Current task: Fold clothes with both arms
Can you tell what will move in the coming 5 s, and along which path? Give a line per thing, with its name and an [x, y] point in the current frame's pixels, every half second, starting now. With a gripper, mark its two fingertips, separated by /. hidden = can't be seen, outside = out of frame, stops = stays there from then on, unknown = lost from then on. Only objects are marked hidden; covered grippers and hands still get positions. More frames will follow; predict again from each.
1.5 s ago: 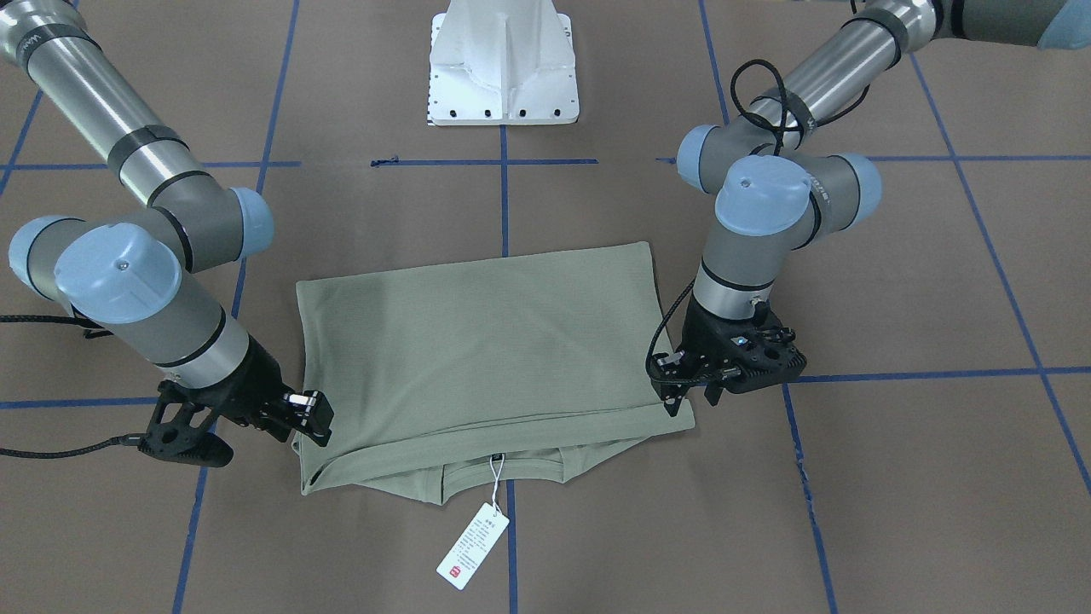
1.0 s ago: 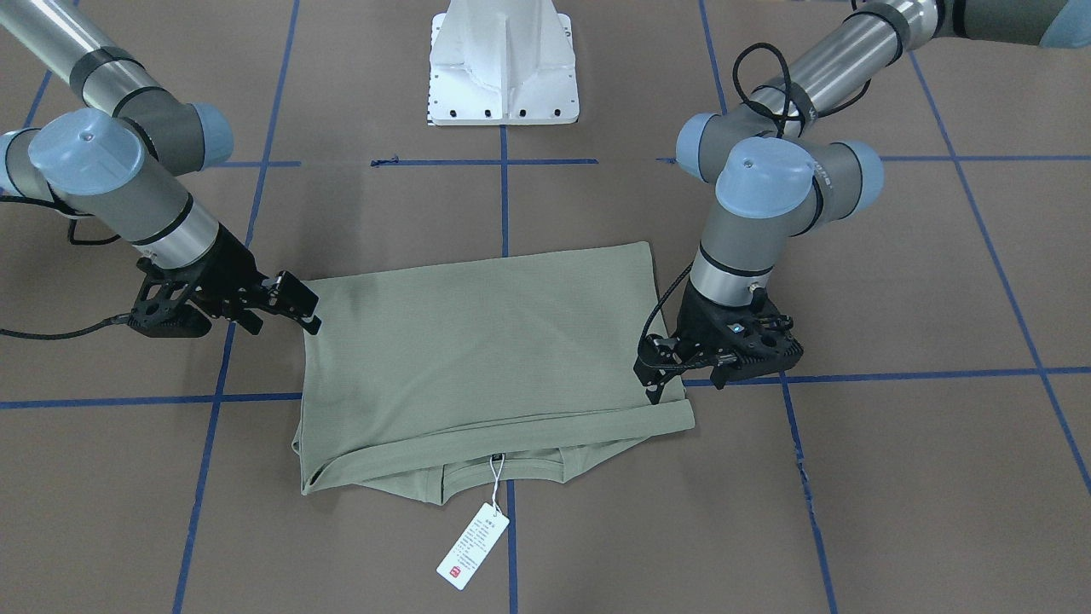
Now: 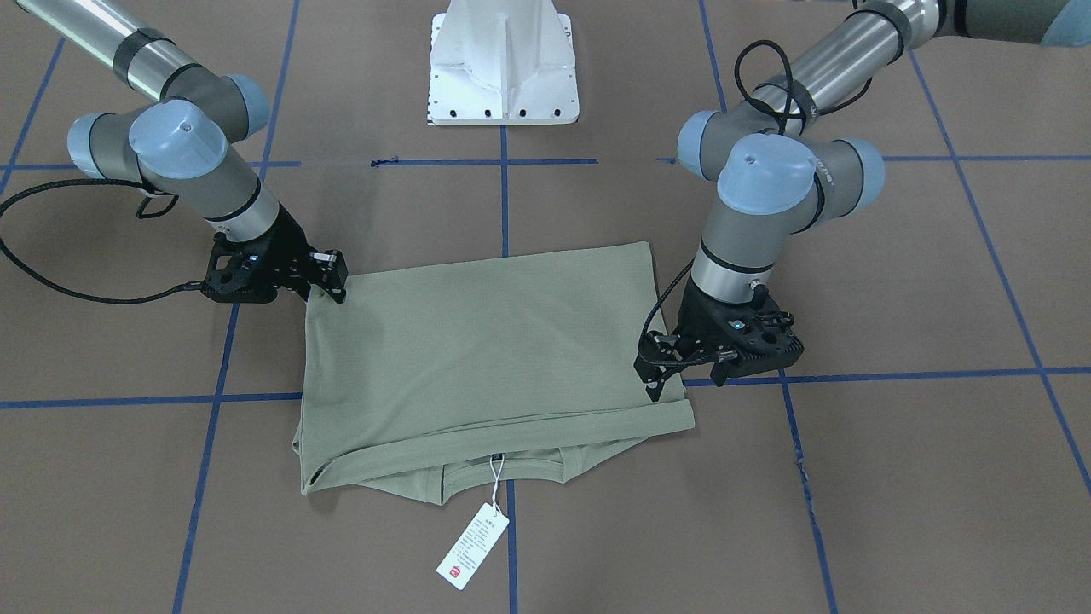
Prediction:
green shirt with white tag: [484, 367] [454, 328] [425, 290] [401, 259] [396, 251] [390, 244] [390, 244] [390, 244] [391, 244] [413, 270] [435, 296]
robot's left gripper: [713, 384]/[654, 396] [710, 383]/[651, 394] [706, 377]/[645, 387] [703, 370]/[642, 379] [672, 335]/[613, 338] [615, 254]/[564, 261] [606, 228]/[556, 240] [594, 221]/[549, 233] [572, 228]/[560, 231] [580, 238]/[577, 239] [627, 305]/[624, 306]
robot's right gripper: [345, 299]/[311, 299] [318, 285]/[316, 285] [318, 190]/[316, 190] [325, 98]/[323, 98] [345, 82]/[312, 85] [339, 114]/[290, 118] [329, 133]/[281, 137] [327, 137]/[278, 140] [322, 142]/[274, 144] stops

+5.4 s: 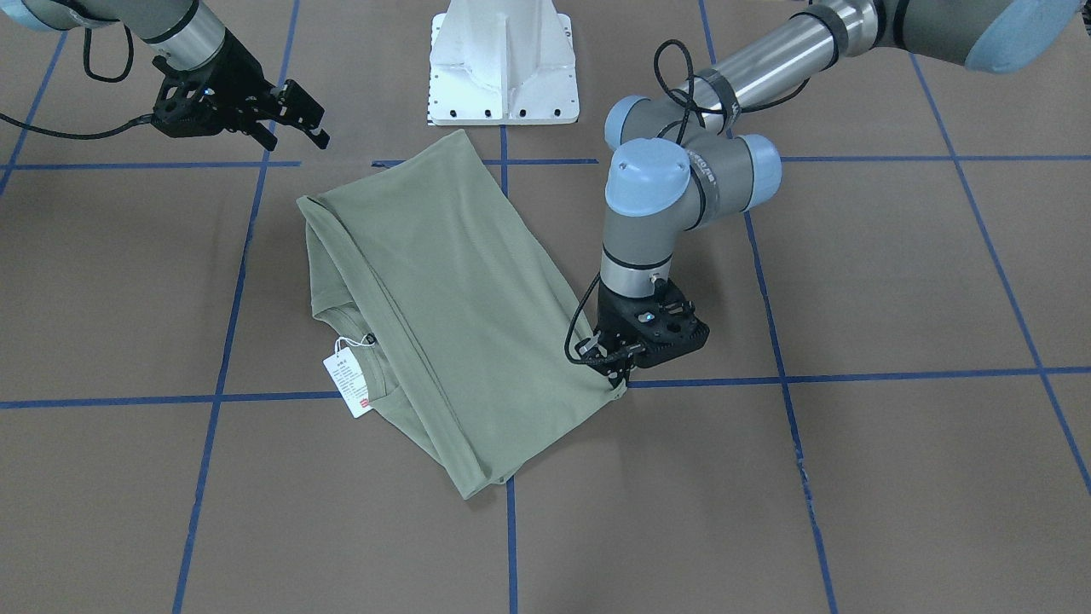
green shirt with white tag: [452, 316] [469, 351] [486, 384] stops
robot's left gripper: [620, 382]/[617, 383] [618, 486]/[615, 487] [608, 522]/[591, 524] [693, 543]/[619, 548] [750, 442]/[676, 439] [754, 324]/[682, 315] [745, 313]/[673, 303] [744, 313]/[673, 304] [739, 311]/[668, 302] [719, 303]/[649, 292] [709, 301]/[639, 290]
robot's right gripper: [327, 146]/[278, 149] [331, 147]/[283, 150] [335, 150]/[287, 153] [350, 174]/[297, 175] [398, 212]/[335, 215] [415, 229]/[356, 238] [417, 229]/[359, 239] [413, 228]/[357, 239] [406, 234]/[349, 243] [361, 239]/[302, 247] [350, 241]/[288, 250]

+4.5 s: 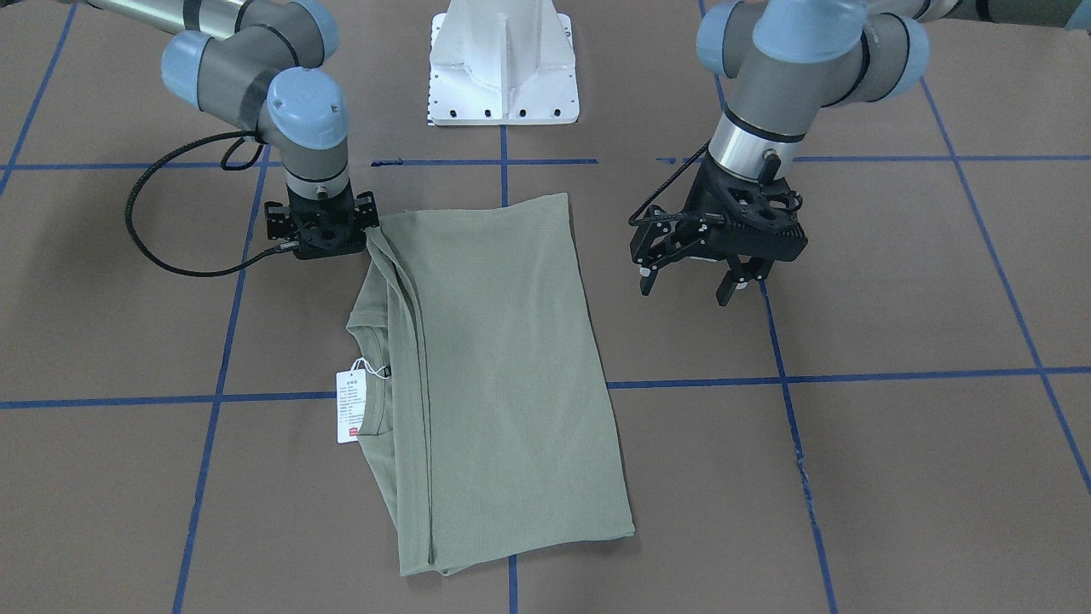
robot's left gripper: [717, 303]/[647, 292] [709, 302]/[639, 290] [707, 295]/[636, 282] [698, 279]/[626, 261] [696, 276]/[623, 258] [691, 277]/[619, 258] stops
robot's right gripper: [356, 239]/[297, 246] [354, 242]/[292, 252] [407, 260]/[347, 273] [412, 262]/[356, 275] [405, 265]/[349, 279] [377, 278]/[318, 290] [337, 288]/[276, 301] [381, 311]/[317, 327] [418, 334]/[358, 352] [409, 345]/[349, 363] [358, 372]/[295, 391]

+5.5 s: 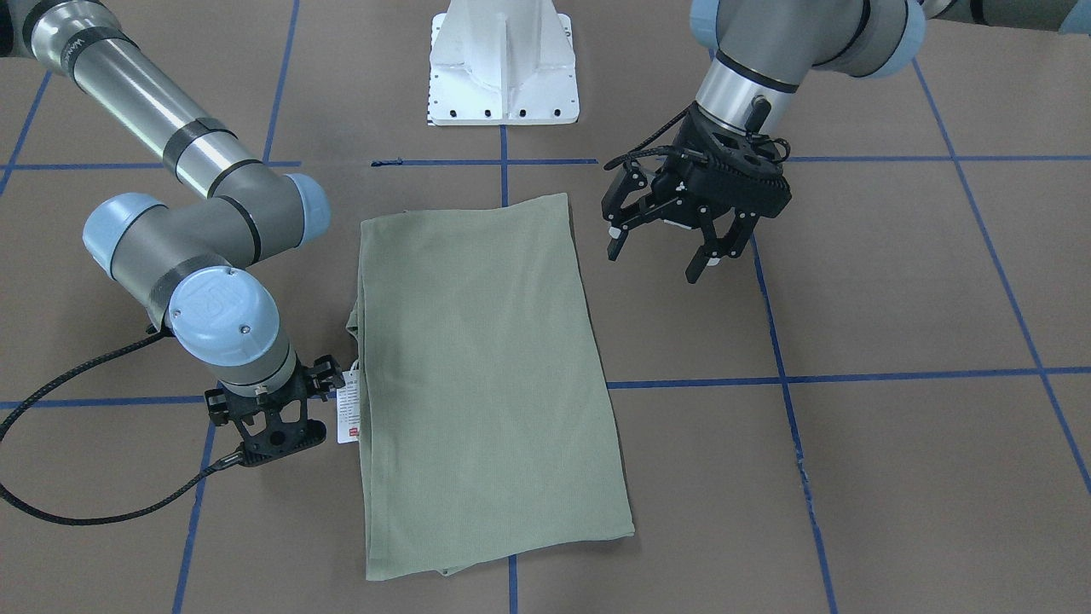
robot's left gripper: [686, 280]/[614, 258] [692, 282]/[621, 262] [634, 237]/[579, 230] [588, 187]/[539, 195] [581, 201]/[535, 212] [574, 204]/[535, 214] [563, 208]/[539, 213] [550, 207]/[547, 207] [544, 197]/[543, 197] stops
robot's right gripper: [322, 397]/[255, 418] [386, 414]/[316, 437] [393, 310]/[326, 330] [402, 266]/[338, 282] [404, 265]/[341, 281] [404, 267]/[340, 282] [403, 268]/[340, 283] [405, 267]/[342, 280] [431, 262]/[372, 256] [421, 251]/[371, 231] [416, 240]/[369, 217]

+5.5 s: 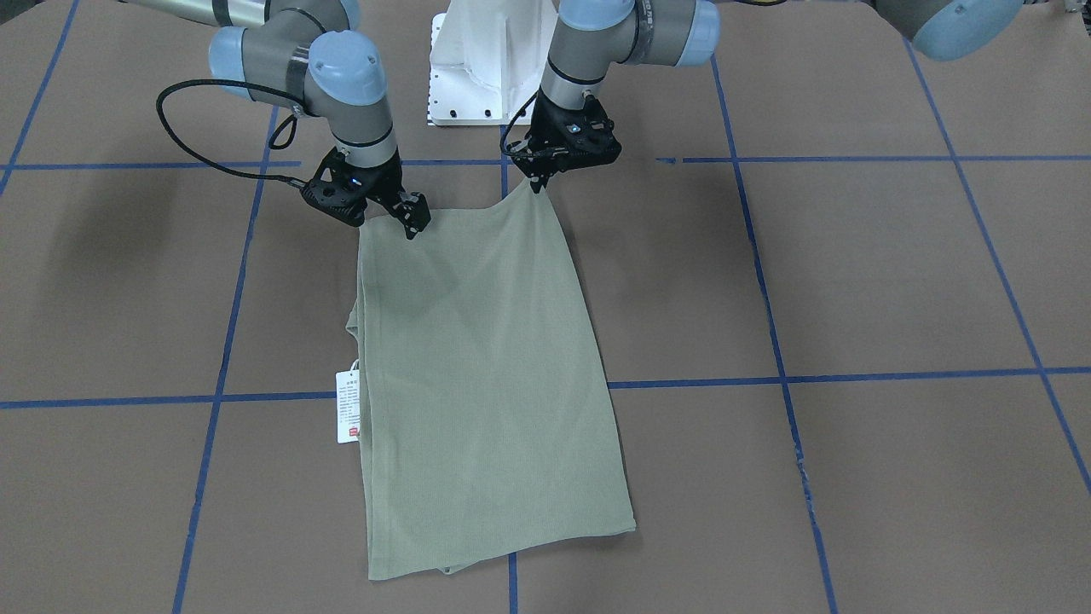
robot's right gripper: [412, 236]/[366, 213] [410, 230]/[364, 207] [398, 224]/[378, 214] [400, 224]/[376, 212] [413, 221]/[367, 199] [413, 219]/[367, 197] [410, 219]/[368, 199] [411, 218]/[369, 198] [408, 219]/[375, 203] [405, 219]/[380, 207] [396, 216]/[395, 216]

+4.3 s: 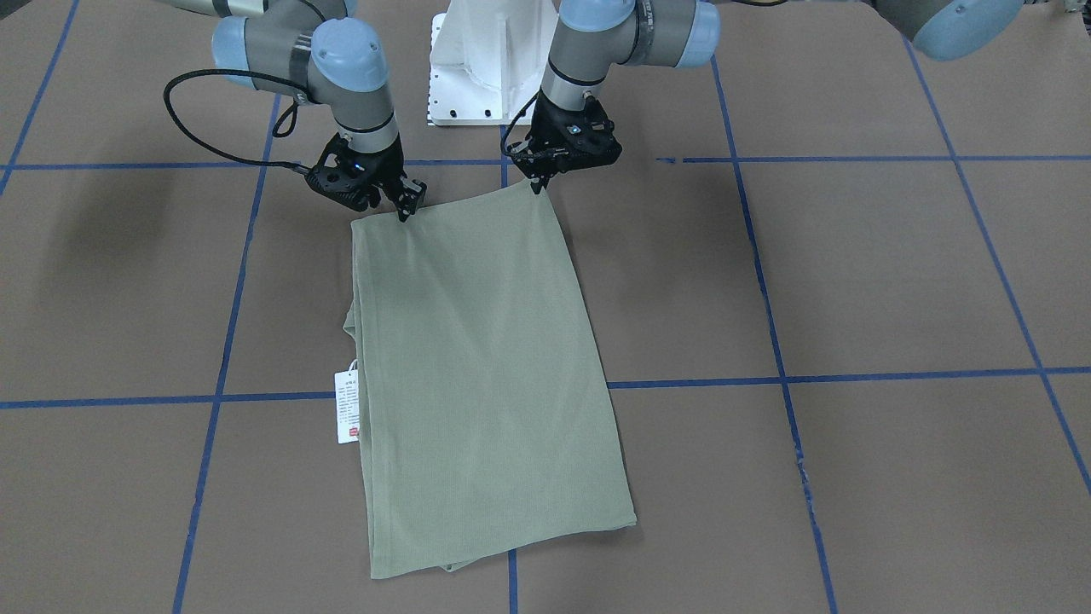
green shirt with white tag: [482, 380] [482, 378] [481, 376] [481, 374] [486, 320] [490, 291] [493, 317] [496, 340] [498, 350] [502, 360] [506, 367]
robot's left gripper: [538, 191]/[537, 191] [537, 191]/[536, 191] [537, 191]/[536, 191] [538, 182]/[537, 182] [546, 133]/[545, 133] [549, 104]/[548, 104] [568, 174]/[566, 174] [574, 251]/[572, 252] [592, 304]/[591, 304] [596, 352]/[595, 352] [674, 433]/[647, 441]
robot's right gripper: [405, 219]/[378, 206] [396, 216]/[391, 214] [398, 218]/[397, 218] [404, 208]/[403, 208] [421, 153]/[420, 152] [422, 132]/[421, 132] [423, 199]/[422, 199] [429, 301]/[428, 301] [445, 372]/[444, 371] [445, 393]/[444, 392] [440, 434]/[416, 417]

